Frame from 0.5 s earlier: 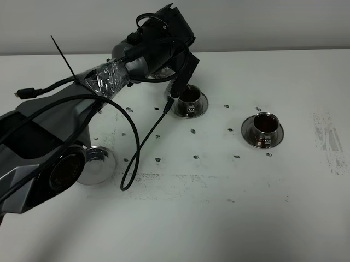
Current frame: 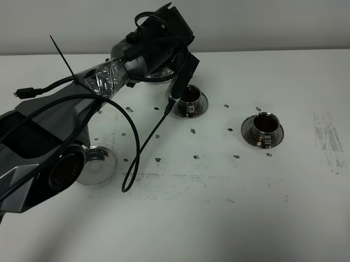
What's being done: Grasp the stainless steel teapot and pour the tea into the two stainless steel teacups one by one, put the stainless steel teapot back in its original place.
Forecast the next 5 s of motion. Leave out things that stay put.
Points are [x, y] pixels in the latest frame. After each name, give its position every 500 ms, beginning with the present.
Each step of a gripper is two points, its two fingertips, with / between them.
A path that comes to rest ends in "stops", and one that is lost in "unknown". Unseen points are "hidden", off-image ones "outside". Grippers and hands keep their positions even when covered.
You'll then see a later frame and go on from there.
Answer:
stainless steel teapot: [161, 65] [159, 69] [158, 73] [156, 82] [155, 95] [153, 108] [136, 119] [106, 128] [89, 141] [87, 152] [91, 155]
black robot gripper: [143, 58]/[147, 65] [137, 67]/[142, 74] [132, 75]/[136, 82] [129, 87]/[134, 95] [128, 103]/[134, 109] [128, 118]/[134, 124] [111, 133]/[118, 139] [81, 148]/[89, 153] [64, 163]/[73, 168] [65, 173]/[74, 178] [69, 177]/[78, 181]

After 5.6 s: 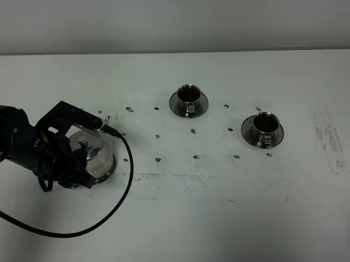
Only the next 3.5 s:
black robot gripper: [64, 176]/[83, 182] [52, 140]/[69, 152] outside outside outside outside outside outside

